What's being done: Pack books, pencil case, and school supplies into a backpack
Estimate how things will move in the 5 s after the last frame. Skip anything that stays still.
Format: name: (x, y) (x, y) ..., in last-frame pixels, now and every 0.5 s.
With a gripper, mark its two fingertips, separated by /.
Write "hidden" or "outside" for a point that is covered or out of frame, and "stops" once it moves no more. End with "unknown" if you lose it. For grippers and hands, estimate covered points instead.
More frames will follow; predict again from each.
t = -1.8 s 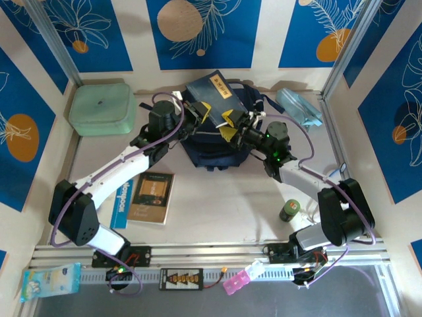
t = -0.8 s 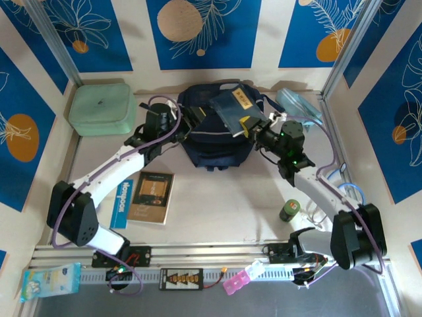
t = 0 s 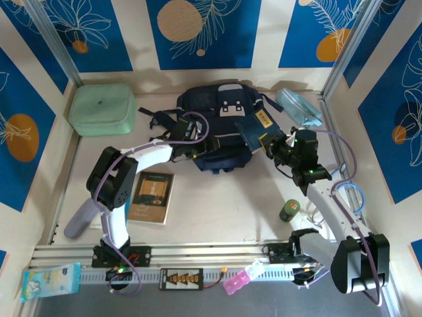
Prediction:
dark blue book with yellow label: (259, 130) (270, 132) (278, 134) (283, 137) (285, 139) (293, 139) (271, 147) (240, 137) (224, 130) hidden hidden
navy backpack: (218, 127) (219, 134) (220, 139) (220, 139) (220, 137) (219, 140) (217, 140) (212, 139) (212, 139) (212, 139) (209, 136)
left gripper: (218, 142)/(208, 156) (234, 152)/(221, 162) (241, 159)/(228, 166) (237, 160)/(228, 166) (232, 159)/(229, 162) (226, 135)/(224, 137) (224, 122)/(221, 124) (218, 119)/(216, 122) (223, 118)/(220, 120) (222, 115)/(220, 118) (218, 113)/(215, 116)
right gripper: (260, 138)/(261, 142) (270, 140)/(271, 144) (277, 143)/(278, 147) (281, 146)/(282, 150) (284, 147)/(285, 151) (290, 149)/(291, 153) (272, 156)/(273, 160) (239, 145)/(241, 149) (230, 139)/(231, 143) (225, 135)/(226, 139) (221, 130)/(223, 140)

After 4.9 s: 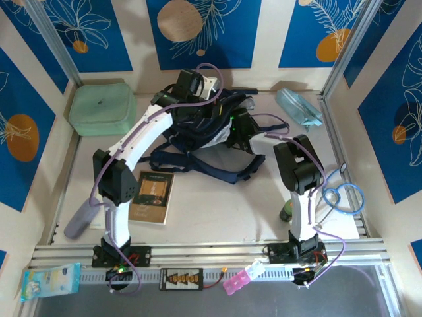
brown book: (151, 197) (151, 197) (151, 197) (151, 197) (151, 197) (151, 197) (158, 197) (174, 197) (181, 196) stops
navy backpack: (210, 136) (209, 135) (209, 134) (209, 133) (209, 130) (214, 125) stops
left gripper: (218, 113)/(215, 116) (219, 114)/(216, 117) (217, 134)/(212, 138) (203, 144)/(188, 155) (203, 137)/(185, 149) (193, 147)/(176, 158) (179, 173)/(162, 186) (186, 174)/(167, 190) (183, 173)/(165, 187) (179, 183)/(162, 194) (179, 187)/(165, 197)
right gripper: (218, 129)/(220, 137) (232, 133)/(236, 149) (252, 141)/(260, 157) (238, 147)/(249, 162) (229, 154)/(243, 167) (221, 156)/(236, 169) (209, 159)/(224, 170) (206, 164)/(220, 174) (200, 177)/(212, 184) (196, 189)/(201, 193) (198, 189)/(201, 193)

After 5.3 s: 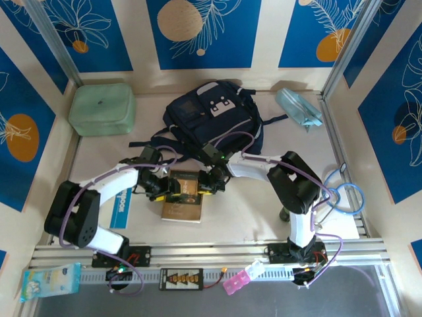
brown book: (183, 196) (186, 194) (188, 191) (188, 175) (190, 144) (192, 117) (192, 115) (193, 113) (193, 111) (194, 110) (215, 113)
left gripper: (179, 188)/(166, 197) (182, 186)/(171, 195) (182, 184)/(175, 191) (181, 173)/(178, 176) (184, 145)/(182, 149) (189, 120)/(187, 124) (190, 118)/(188, 122) (191, 117)/(189, 121) (191, 116)/(189, 120) (192, 116)/(190, 120) (198, 116)/(194, 127)
right gripper: (198, 188)/(202, 192) (199, 186)/(202, 191) (200, 185)/(204, 190) (205, 172)/(214, 180) (211, 148)/(224, 162) (215, 129)/(217, 149) (215, 125)/(215, 144) (215, 121)/(214, 138) (216, 117)/(212, 133) (212, 115)/(213, 125) (229, 119)/(230, 125)

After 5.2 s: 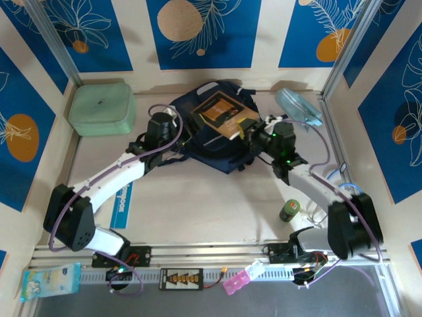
brown book: (225, 115) (252, 132) (275, 146) (277, 148) (276, 147) (256, 141) (237, 136) (230, 135) hidden hidden hidden
navy backpack: (214, 125) (214, 125) (214, 126) (214, 126) (215, 133) (216, 141) stops
left gripper: (201, 117)/(196, 130) (221, 133)/(211, 143) (235, 145)/(223, 152) (227, 144)/(221, 148) (220, 137)/(217, 139) (220, 129)/(217, 132) (224, 127)/(221, 129) (225, 125)/(222, 128) (224, 125)/(221, 127) (223, 130)/(218, 134) (218, 149)/(204, 158)
right gripper: (237, 122)/(239, 126) (262, 139)/(263, 143) (281, 154)/(283, 158) (283, 156)/(284, 160) (282, 156)/(284, 160) (264, 150)/(265, 154) (245, 144)/(246, 148) (237, 143)/(239, 147) (232, 138)/(234, 146) (244, 142)/(250, 158) (254, 140)/(264, 156)

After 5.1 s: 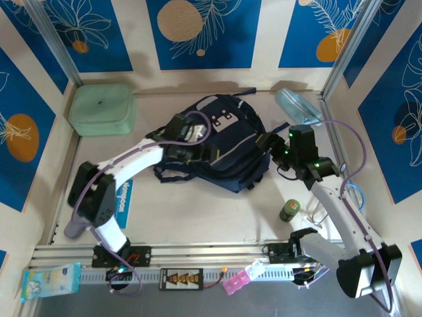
white and blue notebook: (111, 204) (112, 204) (115, 202) (131, 201) (147, 200) (163, 199) (164, 200) (173, 202) (195, 207) (198, 207) (198, 207)
left gripper: (218, 153)/(202, 163) (165, 172)/(148, 186) (146, 187)/(128, 205) (154, 180)/(136, 199) (161, 173)/(145, 193) (169, 166)/(153, 186) (161, 172)/(144, 192) (157, 178)/(138, 197) (173, 187)/(157, 202) (183, 194)/(172, 205) (184, 196)/(176, 206)
right gripper: (256, 140)/(267, 155) (233, 147)/(248, 159) (226, 147)/(242, 159) (215, 153)/(230, 163) (204, 159)/(218, 167) (194, 164)/(206, 171) (178, 180)/(190, 185) (173, 193)/(185, 198) (194, 191)/(205, 195) (200, 189)/(209, 193) (200, 191)/(209, 195)

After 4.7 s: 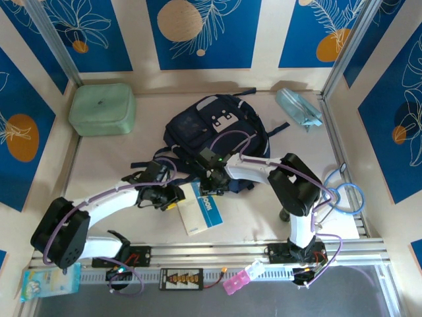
white and blue notebook: (198, 207) (198, 207) (198, 207) (199, 206) (202, 204) (202, 202) (196, 199) (190, 197) (186, 172) (194, 132) (205, 116)
left gripper: (184, 195)/(175, 205) (185, 196)/(177, 207) (187, 196)/(178, 207) (189, 195)/(181, 205) (191, 193)/(183, 201) (190, 190)/(184, 198) (185, 188)/(180, 193) (180, 186)/(176, 189) (177, 164)/(175, 167) (185, 128)/(183, 132) (194, 114)/(192, 118)
right gripper: (200, 191)/(209, 195) (200, 191)/(209, 195) (200, 191)/(209, 195) (201, 191)/(209, 195) (201, 191)/(209, 195) (202, 189)/(210, 193) (201, 182)/(211, 187) (200, 174)/(212, 180) (206, 160)/(219, 170) (214, 142)/(223, 156) (216, 127)/(219, 138)

